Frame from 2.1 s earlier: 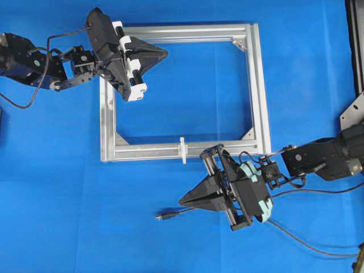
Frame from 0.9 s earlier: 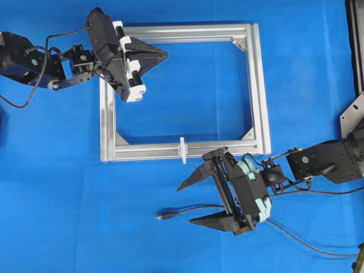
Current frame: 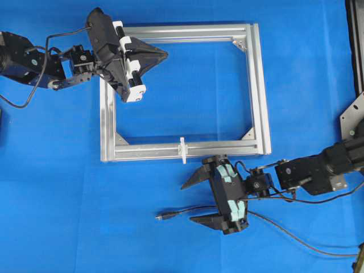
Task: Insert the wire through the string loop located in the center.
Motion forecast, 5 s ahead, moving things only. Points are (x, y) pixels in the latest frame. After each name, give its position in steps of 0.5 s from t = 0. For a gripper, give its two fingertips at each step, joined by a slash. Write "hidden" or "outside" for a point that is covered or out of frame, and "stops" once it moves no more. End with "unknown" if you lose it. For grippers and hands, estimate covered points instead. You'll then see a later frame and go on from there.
black wire with plug: (259, 217) (259, 214) (260, 210) (261, 210) (262, 209) (263, 208) (263, 208) (263, 208) (269, 205) (284, 197) (292, 184)
robot's right gripper: (189, 224)/(181, 188) (187, 219)/(181, 192) (184, 208)/(184, 208) (186, 210)/(186, 209) (191, 210)/(190, 209) (191, 210)/(190, 209) (191, 210)/(190, 209) (191, 210)/(190, 209) (192, 210)/(192, 209) (223, 197)/(223, 196) (231, 192)/(231, 191)

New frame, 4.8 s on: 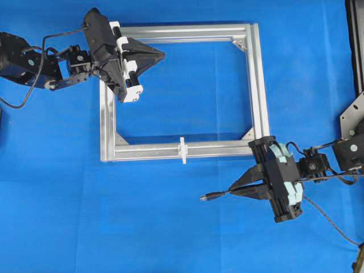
black wire with plug: (293, 192) (289, 170) (287, 161) (287, 160) (287, 160) (287, 160) (287, 160) (284, 161) (275, 163) (266, 166) (263, 167)
robot's right gripper: (232, 194)/(232, 193) (225, 161)/(225, 160) (223, 147)/(223, 146) (223, 147)/(223, 146) (223, 148)/(223, 147) (223, 148)/(223, 147) (223, 148)/(223, 147) (219, 149)/(219, 148) (195, 152)/(195, 151) (187, 153)/(187, 152) (187, 153)/(187, 152)

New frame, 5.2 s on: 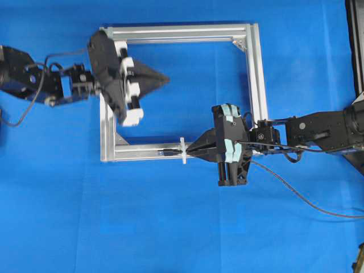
robot's left gripper: (166, 83)/(167, 85) (167, 139)/(167, 142) (168, 150)/(168, 153) (169, 135)/(167, 163) (168, 132)/(165, 171) (166, 134)/(163, 171) (166, 133)/(163, 171) (165, 134)/(163, 171) (165, 134)/(163, 171) (165, 134)/(162, 171) (164, 145)/(163, 156)

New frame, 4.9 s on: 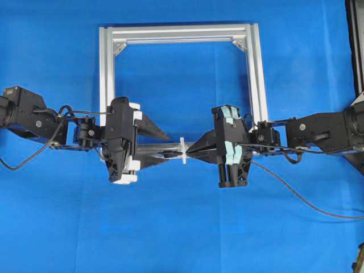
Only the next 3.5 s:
black wire with plug: (263, 168) (263, 167) (263, 163) (254, 171) (235, 177) (220, 181) (220, 182) (223, 181)
robot's left gripper: (165, 141)/(164, 161) (164, 148)/(164, 154) (164, 147)/(164, 153) (151, 147)/(151, 153) (110, 147)/(110, 153) (83, 141)/(82, 147) (83, 131)/(78, 158) (83, 126)/(77, 163)
robot's right gripper: (187, 154)/(187, 153) (187, 155)/(187, 154) (188, 172)/(187, 144) (189, 178)/(187, 139) (189, 181)/(187, 142) (191, 185)/(188, 146) stops

